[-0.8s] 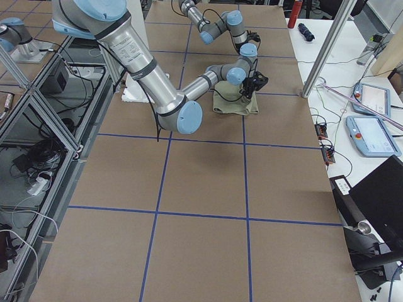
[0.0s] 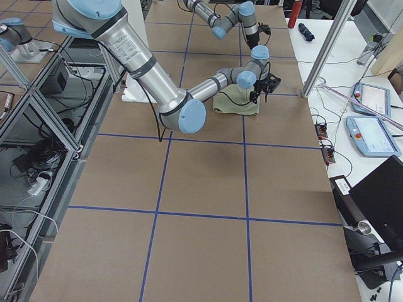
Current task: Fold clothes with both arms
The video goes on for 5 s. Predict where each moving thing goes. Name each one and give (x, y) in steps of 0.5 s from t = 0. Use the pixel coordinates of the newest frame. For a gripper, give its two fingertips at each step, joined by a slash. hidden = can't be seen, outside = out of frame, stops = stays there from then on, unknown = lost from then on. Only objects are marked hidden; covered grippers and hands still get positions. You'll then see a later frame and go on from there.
robot's left gripper: (255, 58)/(260, 63) (256, 35)/(257, 40) (254, 9)/(251, 15) outside/(240, 0) outside/(233, 1) outside/(231, 1) outside/(227, 0) stops
robot's right gripper: (264, 93)/(255, 103) (273, 107)/(267, 120) (268, 146)/(268, 164) (241, 193)/(248, 214) (234, 203)/(240, 226) (231, 203)/(236, 227) (229, 198)/(232, 222) (222, 193)/(220, 217) (216, 195)/(214, 218) stops

